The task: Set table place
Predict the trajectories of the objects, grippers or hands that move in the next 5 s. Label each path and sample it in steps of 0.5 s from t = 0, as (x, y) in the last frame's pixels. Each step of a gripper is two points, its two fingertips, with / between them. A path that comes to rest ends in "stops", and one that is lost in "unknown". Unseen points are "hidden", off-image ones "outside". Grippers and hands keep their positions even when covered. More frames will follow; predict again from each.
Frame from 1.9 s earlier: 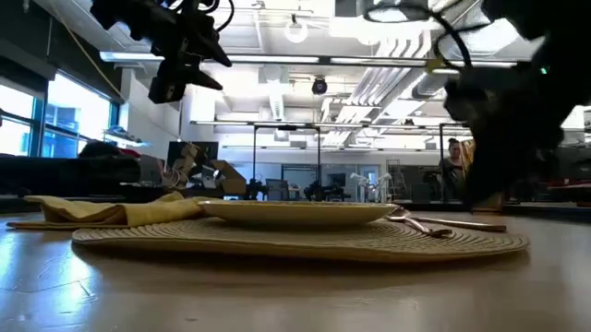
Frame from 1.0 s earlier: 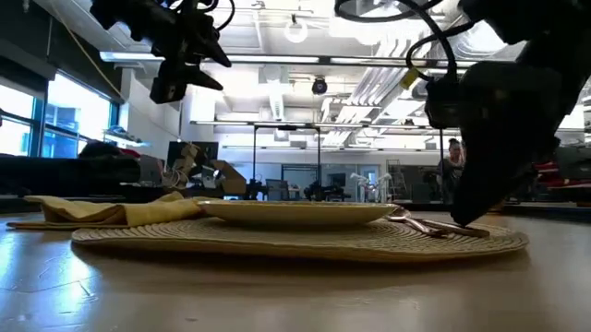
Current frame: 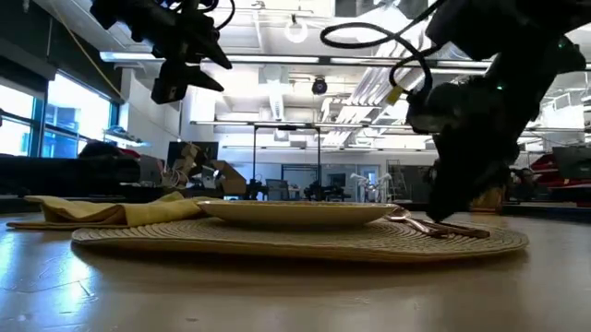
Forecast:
copper table knife: (449, 227) (456, 229) (463, 230) stops
amber faceted drinking glass: (485, 174) (485, 174) (485, 174) (484, 174) (480, 174) (477, 173) (446, 169) (426, 165) (424, 168) (407, 165) (399, 167)
left gripper: (223, 90)/(232, 68) (206, 106)/(216, 87) (189, 121)/(200, 106) (181, 129)/(192, 116) (184, 127)/(195, 113) (188, 124)/(198, 109) stops
right gripper: (437, 222)/(429, 216) (440, 172)/(431, 166) (443, 121)/(433, 117) (447, 100)/(438, 97) (454, 124)/(446, 121) (460, 148)/(455, 146) (435, 139)/(431, 137) (417, 134)/(413, 131) (412, 137)/(409, 134) (405, 131)/(397, 129) (402, 128)/(391, 124)

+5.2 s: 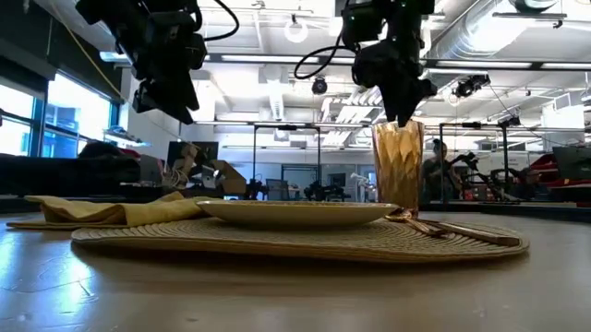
left gripper: (190, 124)/(198, 110) (208, 111)/(217, 96) (226, 99)/(236, 83) (235, 94)/(246, 78) (234, 96)/(245, 81) (234, 96)/(245, 81) (240, 87)/(250, 71) (247, 75)/(256, 59) (253, 65)/(261, 49) (215, 47)/(217, 28) (181, 36)/(178, 16)
right gripper: (402, 127)/(390, 122) (434, 77)/(431, 71) (467, 27)/(473, 20) (495, 24)/(498, 10) (468, 53)/(470, 40) (456, 104)/(457, 91) (464, 100)/(468, 86) (475, 81)/(483, 65) (484, 65)/(495, 49) stops

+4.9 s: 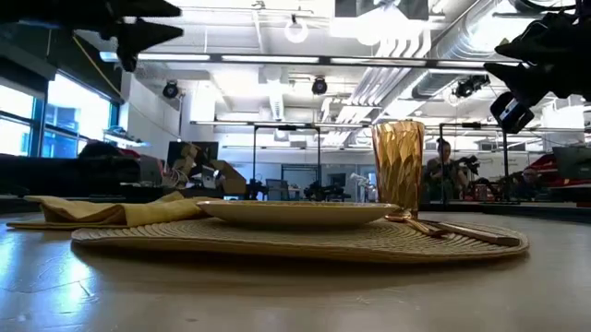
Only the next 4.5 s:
left gripper: (184, 32)/(182, 12) (169, 51)/(162, 34) (161, 72)/(153, 56) (158, 89)/(151, 75) stops
right gripper: (484, 65)/(494, 49) (484, 65)/(494, 49) (483, 66)/(494, 49) (482, 66)/(494, 50) (476, 70)/(488, 58) (469, 77)/(480, 66) stops

